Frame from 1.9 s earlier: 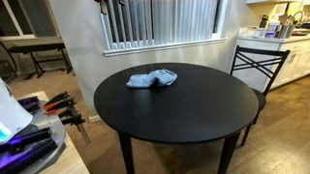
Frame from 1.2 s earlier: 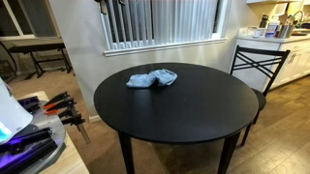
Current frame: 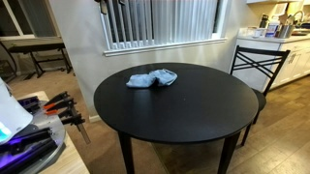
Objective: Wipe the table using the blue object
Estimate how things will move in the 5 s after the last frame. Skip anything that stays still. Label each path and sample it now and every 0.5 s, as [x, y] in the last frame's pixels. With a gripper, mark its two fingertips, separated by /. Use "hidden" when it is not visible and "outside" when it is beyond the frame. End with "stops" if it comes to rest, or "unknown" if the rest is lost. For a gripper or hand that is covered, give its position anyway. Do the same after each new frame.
gripper: [122, 4]/[105, 13] [131, 14]/[117, 22] [146, 38]/[134, 41] [151, 45]/[141, 46] [151, 45]/[141, 46] [146, 56]/[136, 58] [146, 66]/[135, 67] [147, 65]/[135, 67] [146, 65]/[134, 66] [148, 71]/[137, 72] [151, 81]/[140, 82]

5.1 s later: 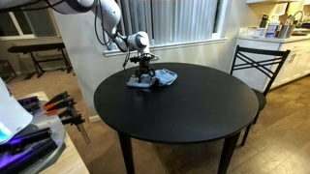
blue cloth: [153, 78] [156, 77] [158, 76] [161, 76] [172, 78] [179, 80] [169, 79] [150, 76] [152, 74] [161, 72] [163, 72]
gripper: [151, 82]/[141, 83] [154, 80]/[143, 81] [152, 79]/[145, 79] [153, 80]/[152, 80] [171, 83]/[170, 83] [174, 86]/[173, 86] [157, 83]/[156, 83] [139, 78]/[138, 78] [144, 77]/[143, 77] [152, 72]/[151, 73] [157, 74]/[156, 74]

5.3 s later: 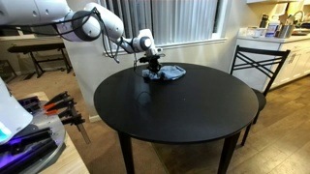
blue cloth: [165, 73] [163, 73] [161, 73] [160, 74] [159, 75] [160, 80] [162, 88] [156, 89] [150, 91] [146, 88] [150, 81]
gripper: [158, 76]/[157, 76] [156, 75]/[155, 75] [153, 74]/[153, 74] [153, 75]/[152, 75] [154, 80]/[153, 81] [157, 86]/[156, 86] [161, 96]/[160, 96] [154, 110]/[153, 110] [141, 100]/[140, 100] [133, 92]/[132, 92] [138, 84]/[137, 84]

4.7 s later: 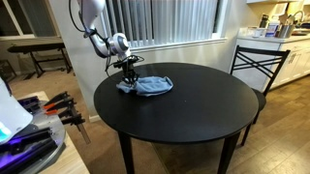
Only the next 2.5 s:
blue cloth: [146, 86] [154, 78] [168, 77] [175, 83] [172, 85] [168, 87]
gripper: [135, 89]/[134, 89] [144, 81]/[143, 81] [164, 81]/[163, 81] [176, 90]/[175, 91] [166, 92]/[165, 92] [154, 91]/[148, 93]

